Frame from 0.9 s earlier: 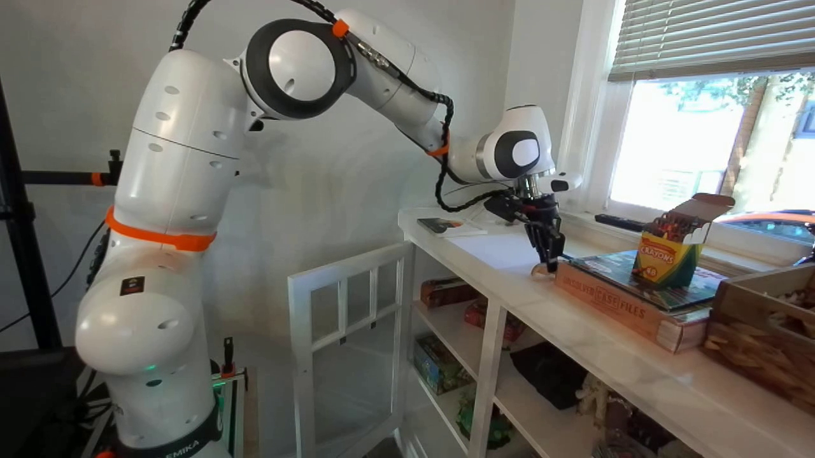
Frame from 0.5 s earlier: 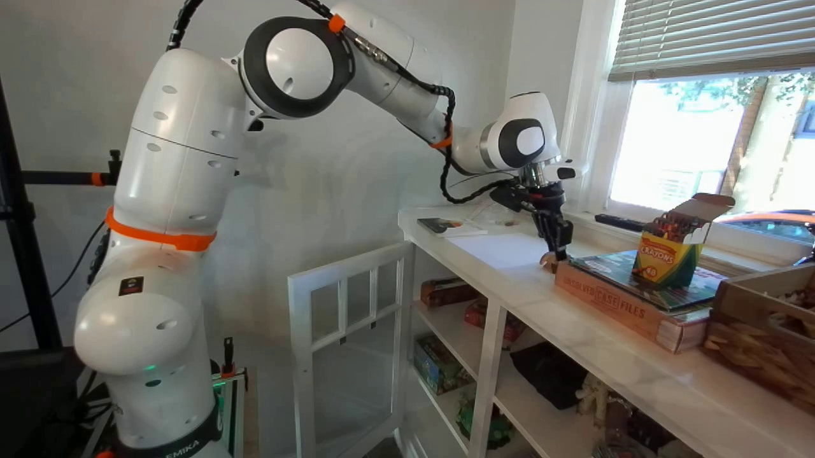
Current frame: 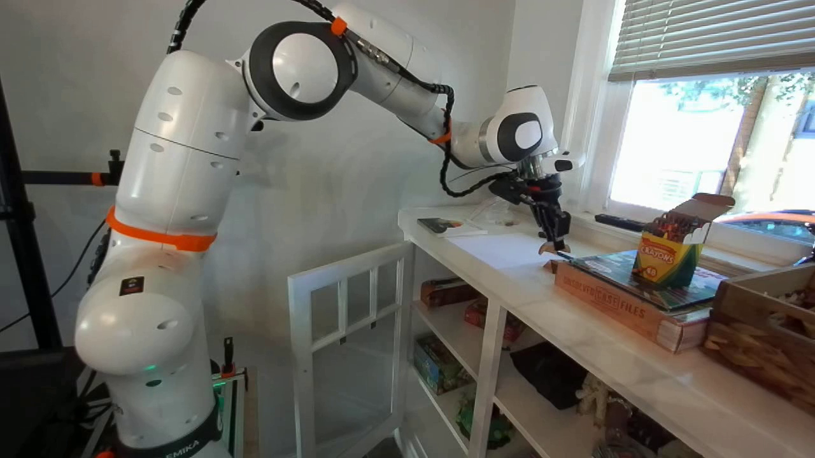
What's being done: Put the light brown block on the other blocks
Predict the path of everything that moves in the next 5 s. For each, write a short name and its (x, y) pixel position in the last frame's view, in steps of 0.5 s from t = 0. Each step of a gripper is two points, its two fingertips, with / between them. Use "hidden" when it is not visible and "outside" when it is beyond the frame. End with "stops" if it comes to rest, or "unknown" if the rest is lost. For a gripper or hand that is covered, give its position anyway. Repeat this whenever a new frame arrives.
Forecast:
gripper: (561, 250)/(555, 246) (562, 252)/(556, 249) (564, 256)/(558, 253) (566, 259)/(560, 255) (569, 259)/(563, 255) (569, 259)/(563, 255) (573, 262)/(560, 254) (577, 261)/(558, 249) (574, 249)/(554, 237) (561, 224)/(537, 211) (539, 222)/(516, 210)

